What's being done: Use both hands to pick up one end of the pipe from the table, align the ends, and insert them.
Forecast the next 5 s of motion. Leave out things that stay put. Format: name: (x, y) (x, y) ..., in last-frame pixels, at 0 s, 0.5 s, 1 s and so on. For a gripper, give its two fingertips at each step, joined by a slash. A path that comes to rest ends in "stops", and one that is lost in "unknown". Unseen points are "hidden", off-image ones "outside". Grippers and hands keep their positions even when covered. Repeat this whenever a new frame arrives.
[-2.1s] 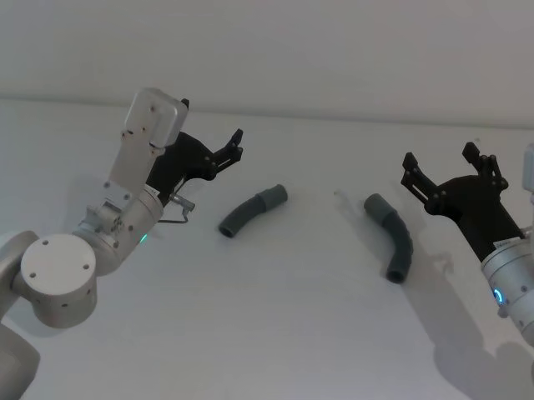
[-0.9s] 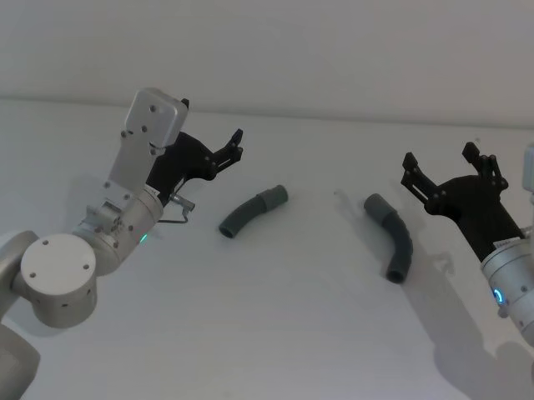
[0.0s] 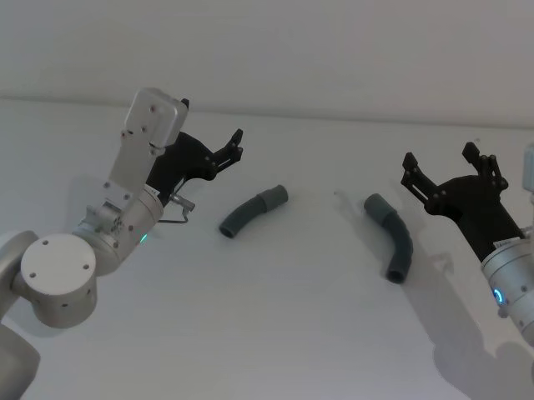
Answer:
robot's left gripper: (188, 103)/(239, 134) (189, 103)/(240, 134) (212, 117)/(258, 151) (233, 142)/(271, 181) (239, 160)/(273, 198) (244, 166)/(278, 201) (246, 170)/(280, 205) (250, 173)/(283, 208) (255, 177)/(288, 210) (263, 184)/(284, 205) (267, 188)/(279, 200)

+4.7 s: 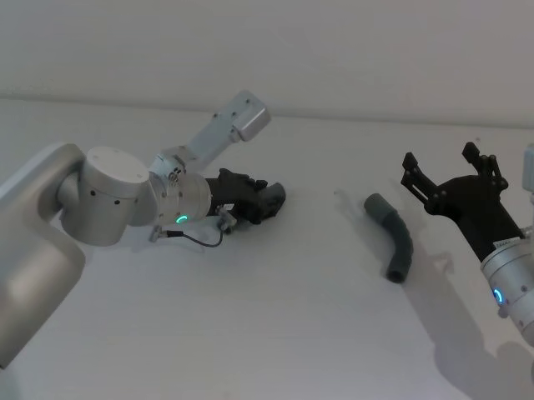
robot's right gripper: (408, 155)/(466, 144) (408, 155)/(466, 144) (402, 173)/(459, 159) (388, 221)/(442, 201) (382, 227)/(435, 209) (385, 226)/(438, 213) (382, 231)/(433, 219) (376, 235)/(426, 221) (371, 238)/(422, 225) (379, 235)/(409, 227) (389, 233)/(401, 230)

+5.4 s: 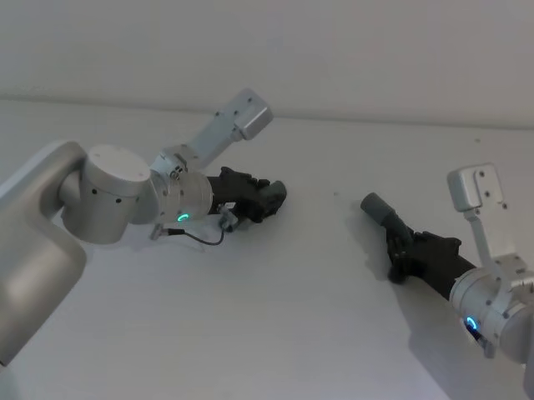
gray hose with white connector: (259, 202) (270, 182) (281, 163) (272, 171) (259, 185) (261, 192) (262, 199) (264, 204) (269, 201) (273, 199) (276, 200)
gray hose with open socket: (395, 234) (389, 228) (383, 221) (388, 231) (397, 244) (400, 247) (404, 251) (406, 252) (403, 247) (400, 244) (398, 244)
robot's left gripper: (268, 187)/(280, 199) (280, 158)/(292, 172) (298, 145)/(307, 162) (297, 154)/(303, 172) (284, 177)/(285, 197) (285, 195)/(282, 216) (289, 200)/(286, 221) (291, 199)/(287, 220) (297, 196)/(293, 217) (300, 196)/(297, 216) (303, 196)/(300, 216)
robot's right gripper: (390, 233)/(400, 230) (385, 216)/(394, 212) (377, 216)/(386, 210) (375, 234)/(382, 225) (391, 247)/(396, 237) (399, 255)/(403, 244) (401, 258)/(405, 247) (400, 257)/(405, 246) (397, 252)/(402, 241) (396, 248)/(401, 238) (394, 247)/(399, 237)

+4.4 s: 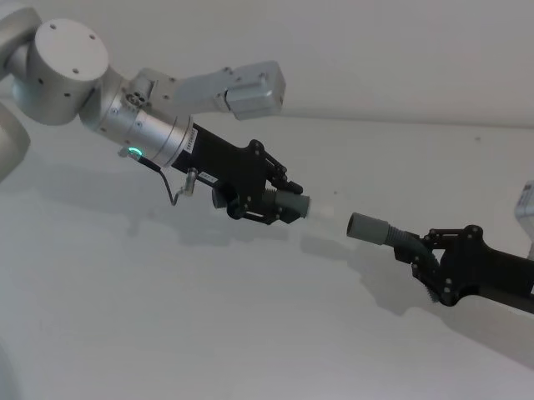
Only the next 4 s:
gray hose with white connector: (272, 199) (276, 200) (279, 202) (281, 203) (284, 204) (288, 203) (292, 204) stops
robot's left gripper: (299, 196)/(296, 216) (303, 196)/(299, 216) (306, 197)/(303, 218) (309, 200)/(305, 220) (311, 201)/(307, 221) (316, 199)/(312, 219) (324, 201)/(320, 222) stops

